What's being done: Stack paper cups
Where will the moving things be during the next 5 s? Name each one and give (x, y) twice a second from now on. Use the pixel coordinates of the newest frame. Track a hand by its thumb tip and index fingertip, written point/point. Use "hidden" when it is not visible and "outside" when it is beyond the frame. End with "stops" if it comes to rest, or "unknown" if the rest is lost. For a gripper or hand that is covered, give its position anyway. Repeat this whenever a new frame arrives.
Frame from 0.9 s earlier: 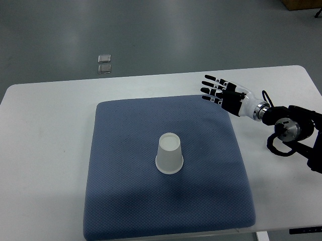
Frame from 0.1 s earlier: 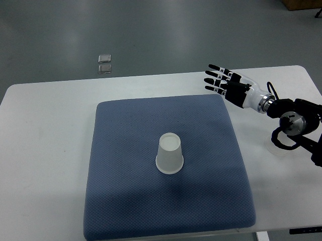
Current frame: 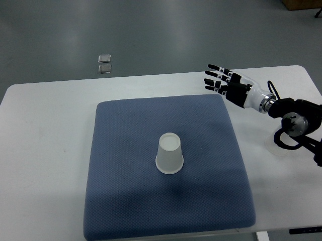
white paper cup: (283, 138) (283, 138) (283, 138) (283, 138) (283, 138) (283, 138) (283, 138) (274, 123) (233, 118) (195, 121) (183, 127)
five-fingered robot hand: (221, 88)/(208, 66) (250, 87)/(235, 61) (263, 114)/(249, 80) (295, 137)/(268, 108) (299, 142)/(272, 117) (296, 143)/(272, 122) (293, 143)/(273, 127) (284, 128)/(265, 113) (245, 122)/(222, 108) (209, 125)/(183, 112) (197, 130)/(170, 118)

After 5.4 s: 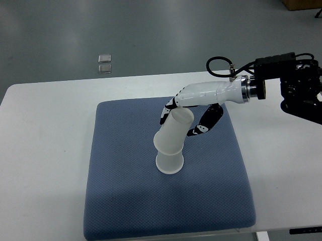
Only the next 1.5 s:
white paper cup: (173, 132) (172, 139) (170, 146) (169, 152)
five-fingered robot hand: (187, 135)/(160, 124) (200, 120)/(176, 106) (212, 105)/(191, 88) (222, 94)/(203, 73)

